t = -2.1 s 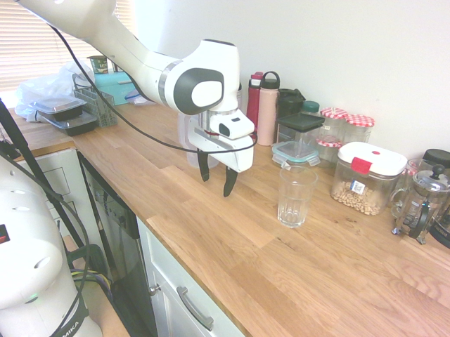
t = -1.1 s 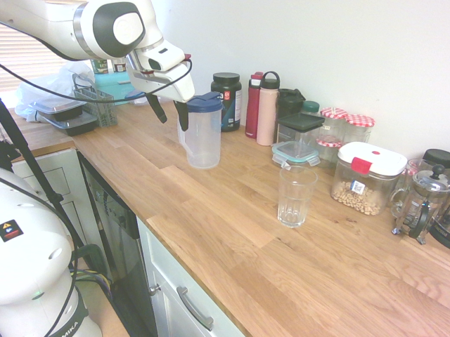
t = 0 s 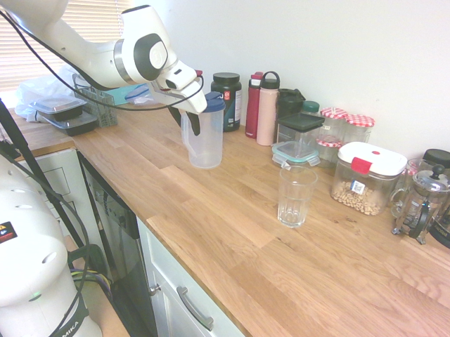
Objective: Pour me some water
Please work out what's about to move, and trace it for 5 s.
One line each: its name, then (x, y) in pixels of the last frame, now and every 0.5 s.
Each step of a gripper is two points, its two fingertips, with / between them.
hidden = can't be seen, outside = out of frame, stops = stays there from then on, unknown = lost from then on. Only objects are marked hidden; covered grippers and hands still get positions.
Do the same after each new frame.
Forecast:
clear pitcher with blue lid: (205, 130) (205, 129) (204, 127) (196, 113) (187, 120) (186, 135) (216, 180) (271, 199) (305, 195) (312, 193) (326, 183)
gripper: (198, 130)/(184, 125) (193, 130)/(187, 128) (190, 128)/(188, 128) (180, 109)/(178, 108) (166, 115)/(163, 114) (162, 128)/(158, 127) (191, 181)/(185, 180) (266, 215)/(257, 213) (303, 173)/(296, 173) (306, 154)/(300, 155) (319, 140)/(313, 142)

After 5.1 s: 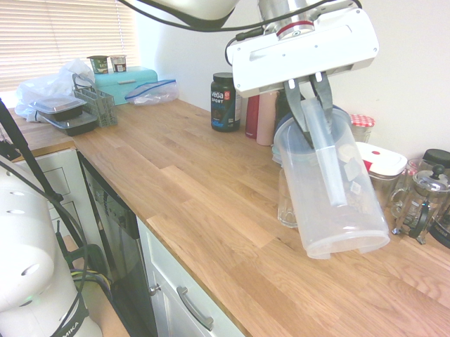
clear pitcher with blue lid: (328, 181) (333, 183) (326, 194) (314, 170) (260, 156) (205, 154) (178, 135) (193, 131) (198, 130) (202, 130) (205, 132)
gripper: (321, 137)/(314, 139) (327, 144)/(321, 146) (323, 155)/(317, 156) (317, 129)/(310, 130) (271, 138)/(264, 138) (192, 143)/(187, 142) (151, 121)/(148, 121) (176, 124)/(174, 122) (179, 125)/(178, 124) (184, 128)/(182, 128) (188, 126)/(184, 124)

